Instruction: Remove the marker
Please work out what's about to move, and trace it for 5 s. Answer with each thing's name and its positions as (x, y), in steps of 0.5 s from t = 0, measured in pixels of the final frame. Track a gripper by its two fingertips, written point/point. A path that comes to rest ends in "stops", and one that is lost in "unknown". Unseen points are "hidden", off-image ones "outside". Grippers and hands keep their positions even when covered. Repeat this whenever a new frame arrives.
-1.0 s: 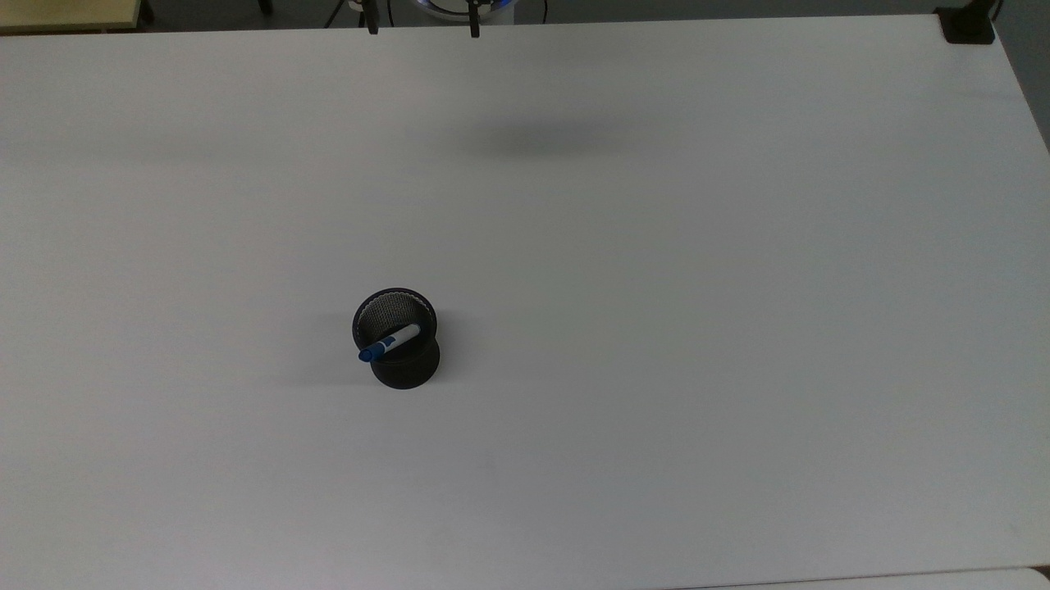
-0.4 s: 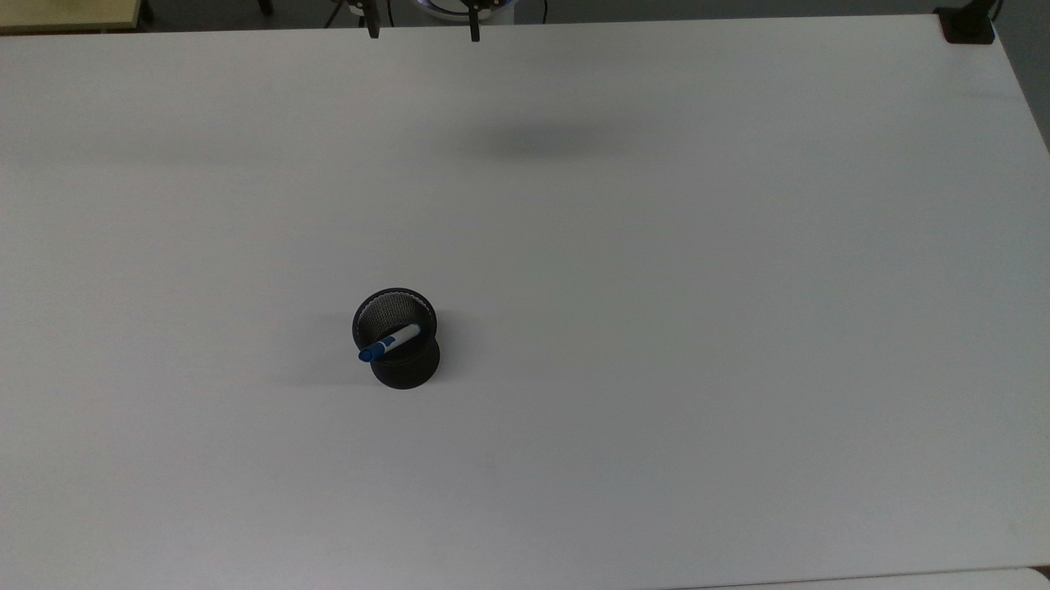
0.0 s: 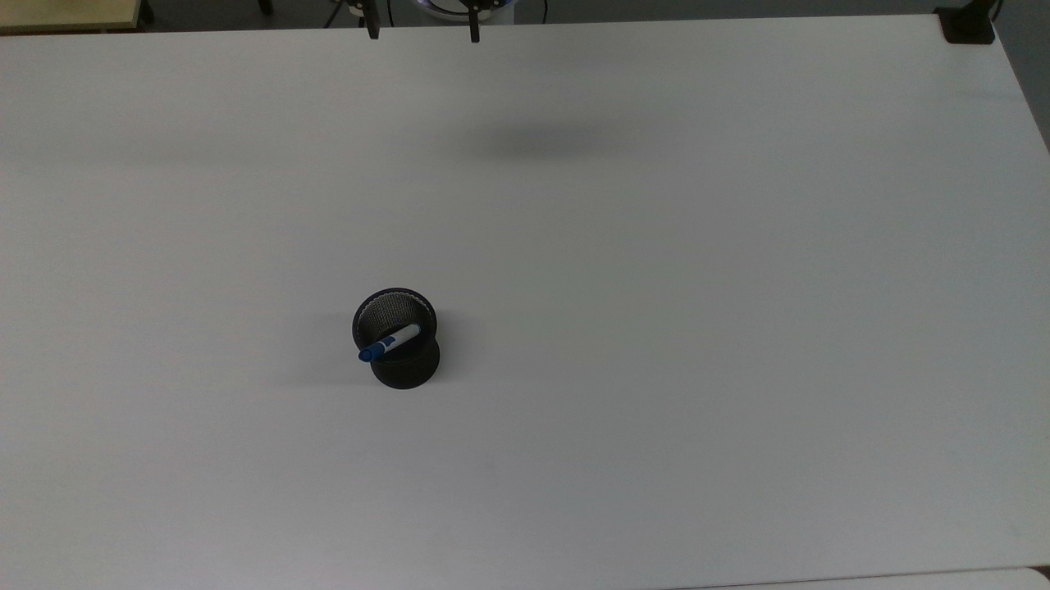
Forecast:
white marker with blue cap: (390, 343) (390, 343) (390, 343) (390, 343) (393, 343) (389, 342) (380, 316) (418, 259) (551, 263) (589, 291) (593, 332)
gripper: (380, 32)/(473, 35) (377, 100)/(469, 104) (363, 251)/(448, 266) (361, 321)/(431, 345) (353, 348)/(401, 366) (366, 364)/(383, 370) (342, 360)/(359, 366) (382, 301)/(402, 308) (538, 301)/(556, 305) (571, 323)/(589, 327) (556, 310)/(611, 323)

